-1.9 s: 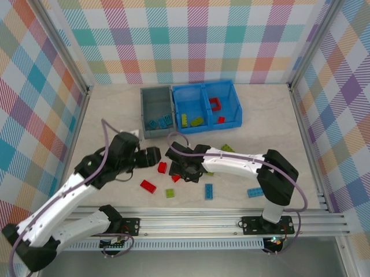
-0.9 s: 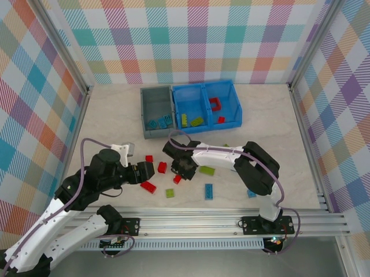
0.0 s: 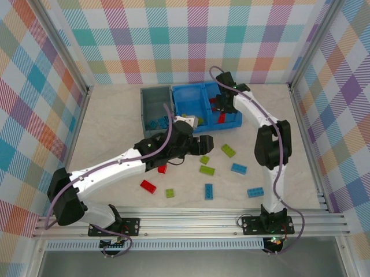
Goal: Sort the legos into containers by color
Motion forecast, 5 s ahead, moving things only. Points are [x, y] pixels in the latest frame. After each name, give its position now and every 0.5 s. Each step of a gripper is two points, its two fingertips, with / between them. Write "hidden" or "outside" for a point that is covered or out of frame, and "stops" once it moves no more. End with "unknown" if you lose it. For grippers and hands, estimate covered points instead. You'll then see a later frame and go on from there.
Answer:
red lego brick: [222, 116] [217, 115] stops
blue lego brick: [209, 192] [209, 192] [209, 192] [209, 192] hidden hidden hidden hidden [154, 113] stops
robot's left gripper: [197, 141]/[211, 142] [199, 142]/[214, 143] [194, 145]/[210, 146] [198, 175]/[215, 177] [200, 196]/[215, 199] [203, 190]/[210, 192] [164, 131]/[171, 129] [157, 110]/[163, 109] [151, 112]/[162, 110] [129, 119]/[148, 113] [125, 164]/[141, 159]
robot's right gripper: [222, 108]/[225, 108] [214, 110]/[220, 112] [216, 101]/[227, 104] [219, 132]/[235, 133] [236, 159]/[253, 161] [233, 162]/[249, 164] [191, 163]/[205, 158] [168, 156]/[180, 150] [166, 157]/[179, 151] [159, 172]/[175, 170] [154, 166]/[168, 167]

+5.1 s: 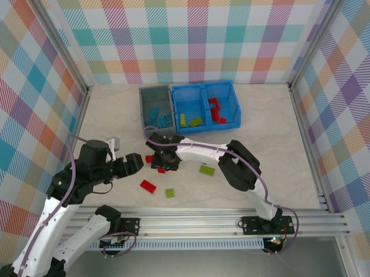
red sloped lego brick: [162, 167] [166, 167] hidden hidden hidden [223, 113] stops
robot's left gripper: [126, 165]/[142, 160] [129, 169]/[143, 165] [170, 147]/[185, 145] [194, 146]/[210, 146] [199, 151]/[215, 151] [200, 156]/[217, 158] [198, 158]/[209, 161] [198, 154]/[204, 156] [189, 110]/[195, 109] [188, 113]/[196, 112] [186, 104]/[198, 102]
robot's right gripper: [156, 166]/[168, 167] [163, 166]/[169, 167] [215, 122]/[221, 124] [222, 112]/[227, 113] [218, 109]/[228, 111] [229, 98]/[244, 102] [234, 134]/[248, 138] [231, 138]/[243, 142] [205, 144]/[218, 141] [202, 142]/[215, 139] [197, 146]/[211, 144]

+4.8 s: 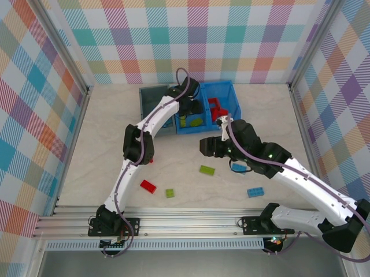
small red lego brick: [149, 159] hidden hidden hidden hidden hidden hidden [218, 105] [220, 106] stops
robot's left gripper: [188, 112]/[199, 111] [144, 108]/[159, 103] [102, 170]/[116, 163] [102, 178]/[115, 172] [107, 180]/[120, 174] [136, 161]/[147, 154] [191, 145]/[205, 144] [201, 140]/[216, 141] [209, 150]/[225, 155] [229, 157]/[238, 175] [239, 158]/[243, 175]
robot's right gripper: [201, 143]/[214, 141] [169, 161]/[182, 157] [139, 160]/[156, 157] [145, 161]/[156, 160] [146, 158]/[152, 157] [173, 126]/[179, 125] [219, 101]/[225, 102] [219, 98]/[225, 100] [212, 92]/[224, 94] [243, 98]/[263, 103] [251, 115]/[272, 121]

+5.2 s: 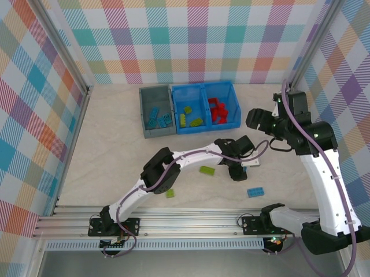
blue lego brick: [239, 168] hidden hidden hidden [162, 108] [164, 108] [165, 107] stops
robot's left gripper: [240, 163]/[243, 177] [240, 168]/[240, 172] [205, 136]/[209, 139] [164, 107]/[168, 107] [158, 103]/[163, 102] [153, 105]/[164, 102] [122, 130]/[137, 123] [94, 172]/[109, 162] [93, 171]/[108, 161] [130, 147]/[141, 141] [178, 146]/[192, 146]
robot's right gripper: [252, 117]/[272, 123] [258, 119]/[279, 126] [230, 126]/[246, 125] [175, 135]/[190, 130] [170, 130]/[185, 126] [175, 138]/[190, 134] [156, 188]/[168, 176] [147, 194]/[157, 182] [148, 189]/[153, 184] [185, 148]/[191, 146] [220, 121]/[225, 121]

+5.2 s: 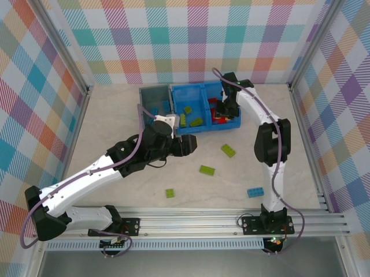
blue lego brick: [256, 192] [256, 192] [256, 192] [256, 192] [256, 192] [256, 192] [256, 192] hidden hidden [164, 117] [162, 111]
robot's left gripper: [181, 141]/[195, 141] [180, 139]/[195, 139] [180, 140]/[194, 140] [180, 140]/[195, 140] [188, 145]/[203, 147] [237, 177]/[247, 190] [250, 186]/[257, 200] [256, 189]/[259, 194] [223, 162]/[227, 166] [162, 117]/[168, 117] [159, 107]/[164, 106]
robot's right gripper: [218, 118]/[223, 118] [220, 111]/[225, 111] [224, 108]/[229, 108] [225, 117]/[233, 116] [220, 107]/[230, 106] [239, 123]/[261, 125] [247, 143]/[267, 143] [247, 144]/[265, 145] [233, 143]/[248, 141] [183, 147]/[197, 140] [169, 140]/[184, 132]

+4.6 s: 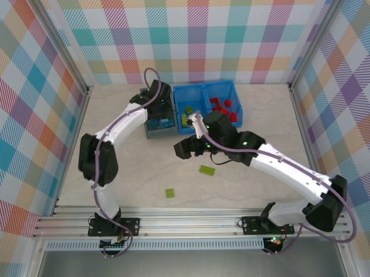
blue lego brick: [164, 117] [161, 108] hidden [159, 109] stops
long green lego brick: hidden hidden hidden [228, 151] [228, 151] [226, 149] [203, 128] hidden hidden hidden [191, 110]
robot's left gripper: [161, 113]/[167, 113] [158, 106]/[163, 104] [156, 109]/[166, 107] [152, 99]/[166, 96] [182, 157]/[196, 160] [180, 162]/[196, 165] [165, 135]/[184, 135] [162, 131]/[180, 129] [161, 142]/[177, 140] [154, 175]/[170, 174] [160, 194]/[174, 194]
robot's right gripper: [175, 147]/[190, 139] [170, 140]/[186, 133] [181, 142]/[198, 136] [221, 143]/[240, 143] [222, 152]/[237, 150] [224, 151]/[230, 150] [198, 126]/[204, 125] [191, 113]/[198, 113] [187, 114]/[197, 114] [191, 107]/[203, 108] [201, 168]/[215, 165]

